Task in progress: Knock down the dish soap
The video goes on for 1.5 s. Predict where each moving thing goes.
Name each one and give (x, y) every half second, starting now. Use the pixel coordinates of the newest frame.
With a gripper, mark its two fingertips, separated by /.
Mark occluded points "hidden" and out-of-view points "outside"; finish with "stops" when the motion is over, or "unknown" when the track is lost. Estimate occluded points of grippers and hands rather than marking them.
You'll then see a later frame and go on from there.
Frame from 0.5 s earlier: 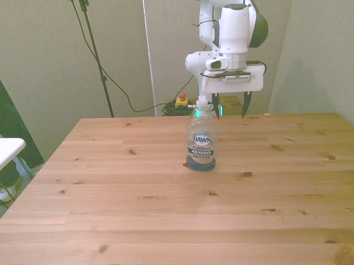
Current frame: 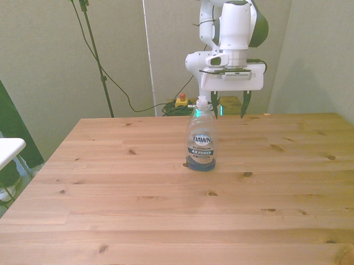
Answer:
clear Dawn dish soap bottle: (201, 139) (201, 139) (201, 140) (199, 167)
robot gripper: (217, 119)/(241, 119) (202, 115)/(222, 117) (197, 125)/(204, 126) (201, 143)/(203, 143)

